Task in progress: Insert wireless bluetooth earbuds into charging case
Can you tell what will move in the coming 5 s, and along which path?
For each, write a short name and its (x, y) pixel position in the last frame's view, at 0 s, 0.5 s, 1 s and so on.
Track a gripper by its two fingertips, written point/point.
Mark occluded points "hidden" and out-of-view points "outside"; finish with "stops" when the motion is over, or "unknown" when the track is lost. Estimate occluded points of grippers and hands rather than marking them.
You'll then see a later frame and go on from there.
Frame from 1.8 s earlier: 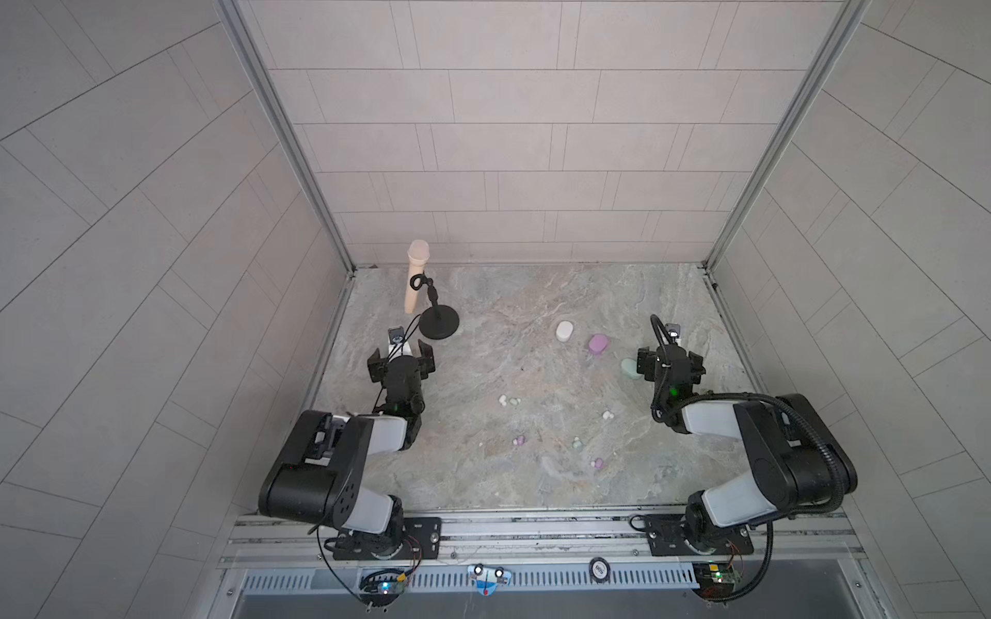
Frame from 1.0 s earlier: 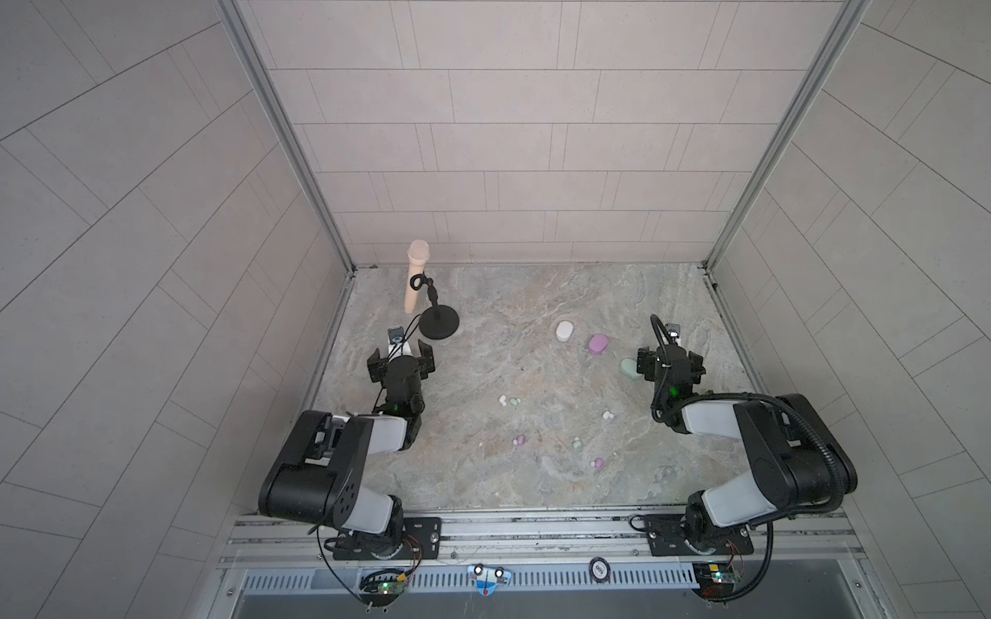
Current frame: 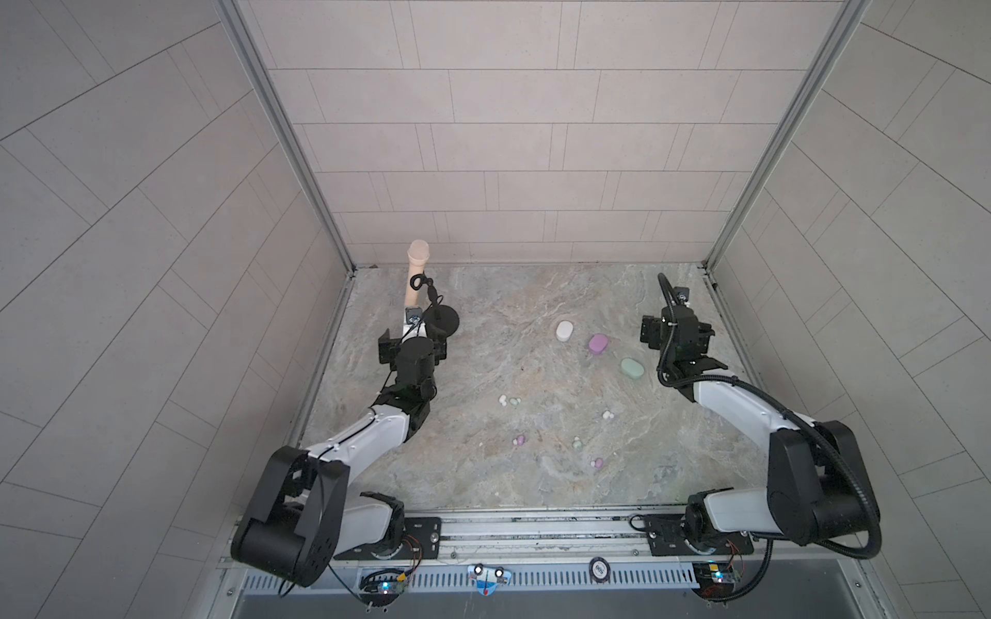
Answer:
mint green charging case: (632, 368) (632, 368) (632, 368) (632, 368) (632, 368) (632, 368) (620, 373) (607, 378) (594, 382) (589, 382) (585, 381)
left gripper: (387, 331)/(438, 333) (407, 334)/(459, 335) (424, 337)/(477, 337) (426, 336)/(478, 336) (426, 337)/(478, 337) (426, 339)/(478, 339) (482, 350)/(519, 362) (538, 361)/(560, 385) (583, 369)/(595, 402) (587, 373)/(596, 397) (590, 379)/(596, 392)
right gripper: (647, 319)/(703, 325) (631, 340)/(676, 352) (616, 357)/(652, 377) (612, 357)/(652, 382) (616, 361)/(650, 382) (618, 362)/(646, 379) (607, 368)/(632, 382) (596, 374)/(619, 385) (583, 379)/(605, 387) stops

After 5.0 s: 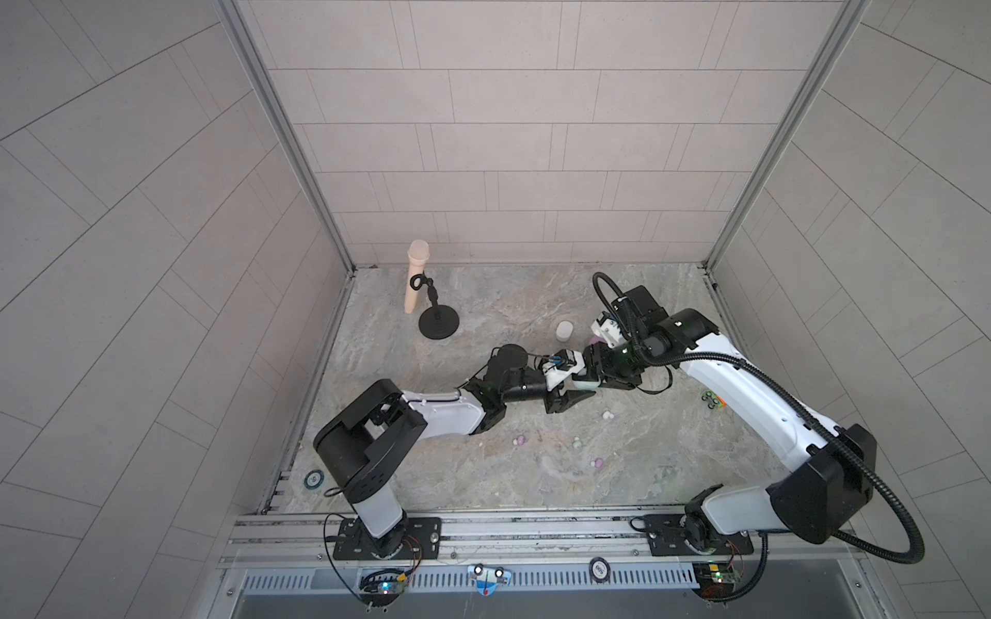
left gripper: (590, 379)/(596, 392) (590, 379)/(595, 391) (590, 379)/(595, 390) (590, 379)/(595, 389) (588, 383)/(592, 393) (585, 390)/(588, 401) (585, 392)/(588, 404) (584, 392)/(588, 404) (582, 391)/(587, 404) (583, 391)/(587, 403) (591, 401)/(595, 413)
right gripper: (576, 376)/(599, 384) (575, 376)/(599, 384) (573, 375)/(600, 384) (580, 369)/(610, 380) (587, 379)/(608, 389) (587, 396)/(595, 404) (582, 396)/(590, 404) (581, 396)/(588, 402) (581, 395)/(587, 400) (585, 381)/(592, 388) (587, 370)/(593, 378)

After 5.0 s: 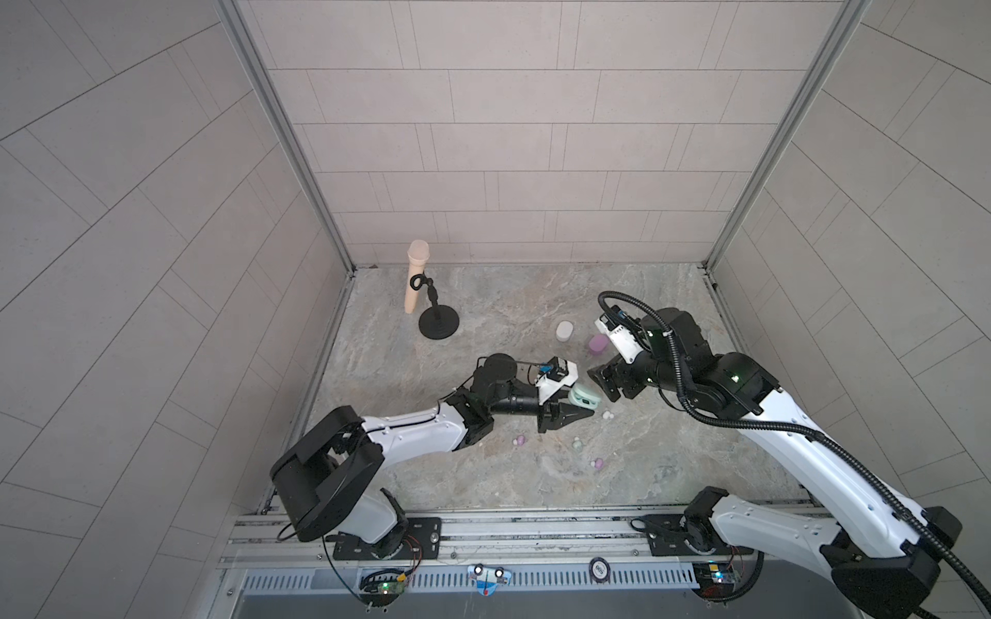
mint green charging case: (584, 398) (583, 394) (582, 390) (582, 385) (581, 381) (579, 376) (556, 359) (528, 335) (517, 326) stops
left gripper: (592, 401)/(595, 413) (591, 398)/(595, 410) (590, 395)/(595, 407) (590, 394)/(595, 406) (588, 390)/(593, 403) (585, 385)/(590, 398) (564, 367)/(568, 378) (536, 341)/(542, 351) (527, 332)/(534, 341) stops
right gripper: (587, 370)/(593, 378) (588, 377)/(594, 384) (588, 384)/(595, 390) (589, 375)/(595, 381) (589, 375)/(594, 381) (588, 378)/(593, 384) (596, 393)/(601, 399) (574, 428)/(587, 447) (564, 441)/(580, 464) (563, 439)/(580, 461) (576, 429)/(591, 451)

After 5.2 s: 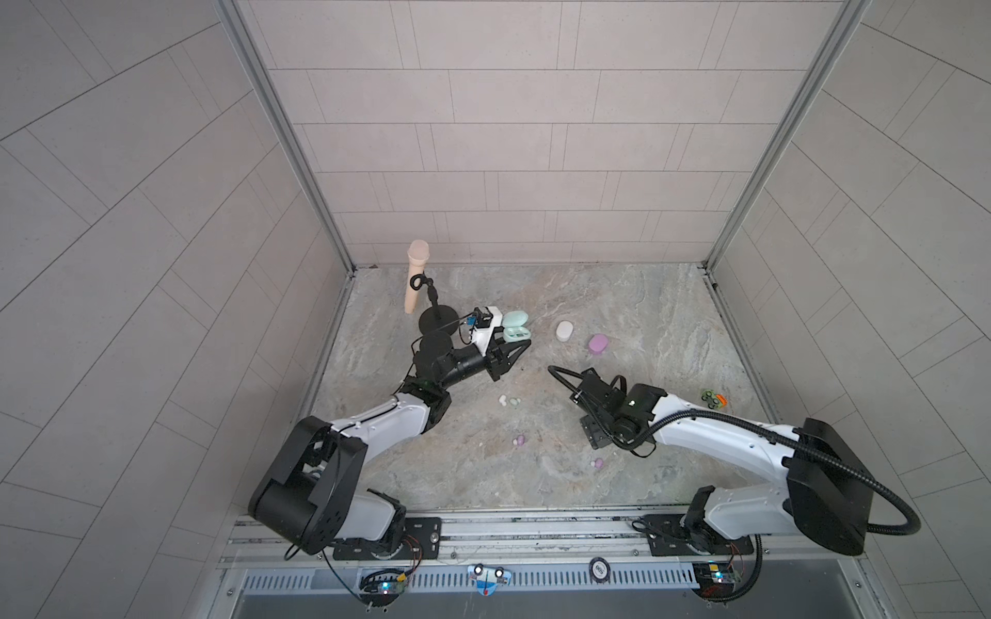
mint green charging case: (516, 325) (516, 325) (516, 325) (516, 325) (516, 325) (514, 325) (513, 323) (512, 323) (499, 315) (489, 309) (489, 309)
left gripper: (525, 331)/(531, 340) (525, 331)/(531, 340) (525, 331)/(531, 340) (525, 331)/(531, 340) (525, 331)/(531, 340) (523, 331)/(530, 340) (522, 330)/(528, 339) (521, 329)/(527, 338) (510, 320)/(517, 329) (502, 313)/(508, 322) (502, 313)/(508, 322)
right gripper: (582, 424)/(596, 447) (581, 426)/(589, 450) (574, 429)/(579, 450) (564, 426)/(569, 446) (561, 426)/(565, 446) (554, 429)/(559, 447) (547, 426)/(552, 442) (551, 427)/(556, 441) (549, 425)/(560, 436) stops

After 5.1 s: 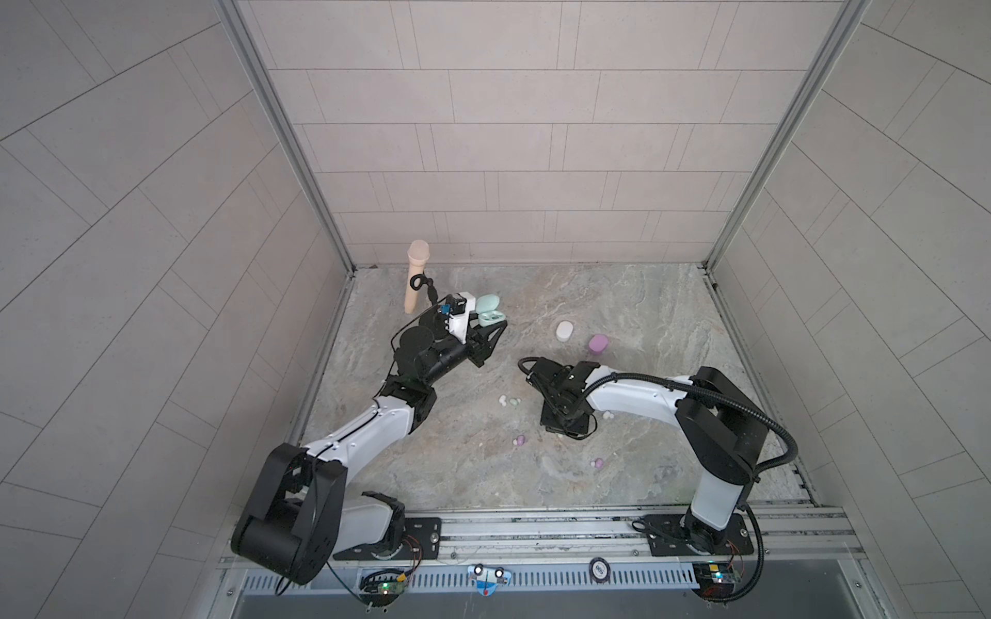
mint green charging case: (489, 309) (492, 311) (500, 316) (539, 334) (560, 340) (577, 357) (579, 364) stops
mint green earbud: (559, 433) hidden hidden hidden hidden (586, 370) stops
left gripper: (502, 313)/(508, 322) (504, 315)/(511, 324) (511, 320)/(517, 330) (550, 342)/(555, 353) (570, 350)/(573, 361) (585, 369)/(588, 380) (587, 376)/(590, 387) stops
right gripper: (545, 427)/(564, 433) (551, 426)/(559, 430) (557, 421)/(564, 424) (582, 376)/(584, 380) stops

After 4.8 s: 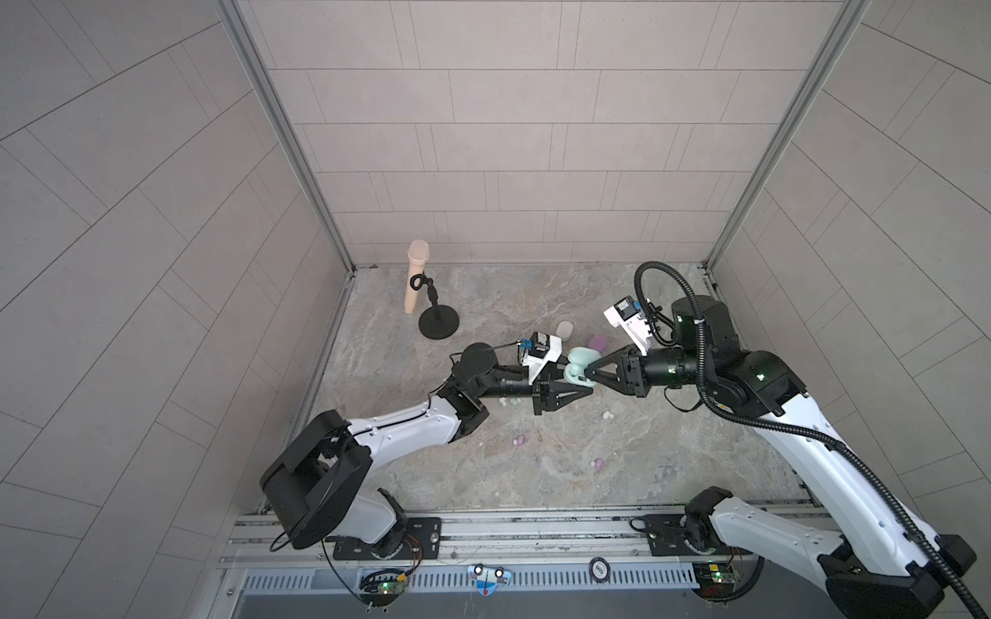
mint green charging case: (581, 367) (581, 365) (582, 365) (576, 362) (516, 317) (477, 297) (468, 298) stops
mint green earbud: (582, 374) (581, 374) (582, 374) (579, 371) (522, 325) (485, 303) (477, 306) stops
left gripper: (588, 378)/(593, 390) (588, 376)/(593, 388) (590, 376)/(595, 388) (584, 373)/(588, 384) (526, 323)/(531, 333) (489, 302)/(495, 311) (482, 303)/(488, 312) stops
right gripper: (584, 371)/(585, 374) (582, 371)/(584, 376) (581, 374)/(585, 381) (584, 378)/(588, 385) (562, 421)/(570, 429) (534, 402)/(550, 427) (512, 400)/(528, 422) (501, 395)/(517, 416) (506, 386)/(519, 408) (508, 378)/(517, 401) (514, 379)/(517, 399)

